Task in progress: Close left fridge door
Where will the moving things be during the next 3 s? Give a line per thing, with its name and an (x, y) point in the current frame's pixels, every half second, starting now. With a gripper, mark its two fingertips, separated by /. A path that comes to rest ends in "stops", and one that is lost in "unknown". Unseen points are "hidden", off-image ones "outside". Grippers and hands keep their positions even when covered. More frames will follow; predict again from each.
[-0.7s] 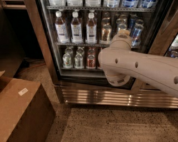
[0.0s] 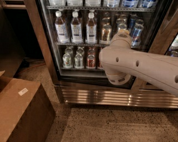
robot gripper: (121, 31)/(127, 31) (121, 30)/(127, 30) (122, 29)/(127, 29) (122, 28)/(128, 28) (123, 27)/(129, 28) (125, 26)/(130, 27) (126, 25)/(131, 26)

